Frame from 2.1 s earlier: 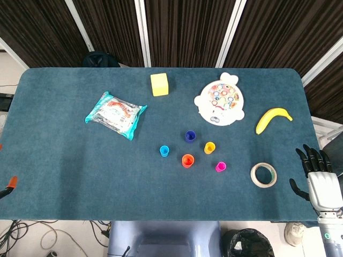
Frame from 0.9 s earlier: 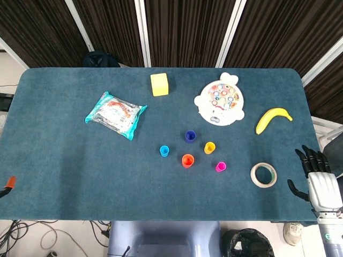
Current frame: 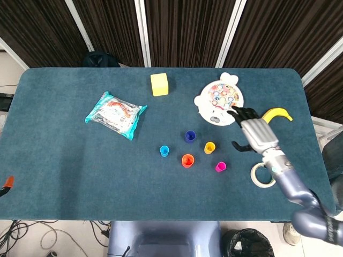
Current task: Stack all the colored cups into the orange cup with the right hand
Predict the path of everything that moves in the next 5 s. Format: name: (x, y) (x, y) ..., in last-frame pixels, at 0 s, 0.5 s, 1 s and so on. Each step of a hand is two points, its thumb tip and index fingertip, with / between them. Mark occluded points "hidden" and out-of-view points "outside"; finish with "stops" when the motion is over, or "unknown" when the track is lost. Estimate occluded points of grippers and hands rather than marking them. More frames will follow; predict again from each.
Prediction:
dark blue cup: (190, 137) (190, 137) (190, 137) (190, 137) (190, 137) (190, 137) (189, 136) (188, 137) (190, 152) (190, 157) (190, 157)
right robot hand: (233, 142)/(228, 111) (205, 139)/(200, 115) (196, 142)/(191, 120) (193, 143)/(189, 124) (192, 143)/(190, 127) (191, 143)/(189, 129) (189, 141)/(188, 129) (188, 142)/(187, 130) (191, 157)/(188, 145) (192, 163)/(188, 150) (192, 162)/(188, 150)

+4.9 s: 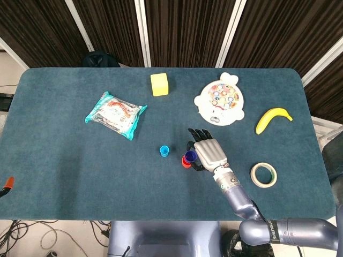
right robot hand: (192, 162)/(188, 150) (192, 162)/(189, 149) (192, 164)/(189, 152) (193, 165)/(187, 144) (196, 161)/(190, 137) (204, 155)/(199, 133) (205, 157)/(201, 139) (208, 155)/(205, 141) (209, 153)/(207, 141) (209, 153)/(208, 142) (203, 153)/(202, 142)

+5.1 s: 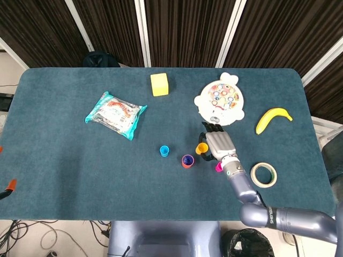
yellow cup: (202, 148) (192, 157) (192, 157) (191, 159) (188, 160) (188, 160) (188, 160) hidden hidden hidden hidden
right robot hand: (202, 154)/(200, 142) (193, 163)/(189, 150) (193, 163)/(190, 151) (193, 164)/(189, 152) (193, 165)/(188, 151) (190, 161)/(183, 138) (178, 158)/(171, 137) (171, 159)/(165, 141) (170, 158)/(165, 142) (168, 158)/(163, 144) (166, 157)/(162, 145)

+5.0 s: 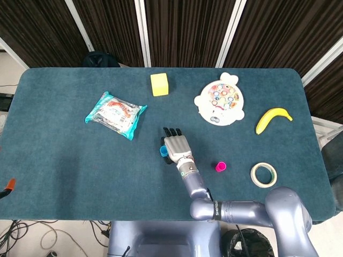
light blue cup: (165, 151) (165, 151) (165, 150) (167, 148) (182, 150) (189, 156) (190, 157) (189, 159) stops
right robot hand: (166, 157)/(162, 145) (165, 157)/(162, 145) (165, 155)/(163, 144) (167, 153)/(166, 142) (182, 155)/(180, 143) (189, 162)/(187, 150) (190, 163)/(188, 151) (192, 164)/(189, 150) (195, 163)/(190, 140) (211, 169)/(206, 148) (219, 173)/(216, 155)

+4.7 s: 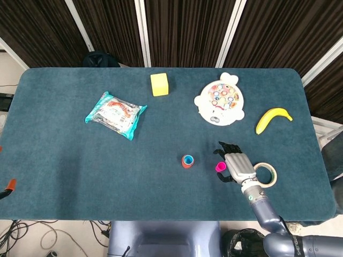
pink cup: (221, 167) (221, 167) (221, 167) (221, 167) (221, 167) (215, 163) (204, 157) (193, 154) (193, 156) (194, 158) (191, 159)
right robot hand: (218, 173)/(214, 153) (220, 172)/(217, 156) (220, 172)/(217, 158) (220, 171)/(219, 161) (220, 171)/(219, 161) (215, 168)/(213, 158) (204, 162)/(203, 151) (193, 160)/(191, 149) (193, 161)/(192, 150) (194, 163)/(192, 152) (191, 164)/(190, 154)

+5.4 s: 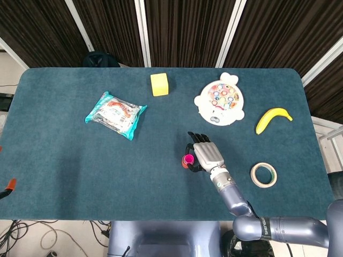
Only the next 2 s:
right robot hand: (189, 164)/(186, 154) (188, 165)/(183, 146) (197, 161)/(192, 134) (232, 169)/(230, 140) (273, 181)/(274, 152)

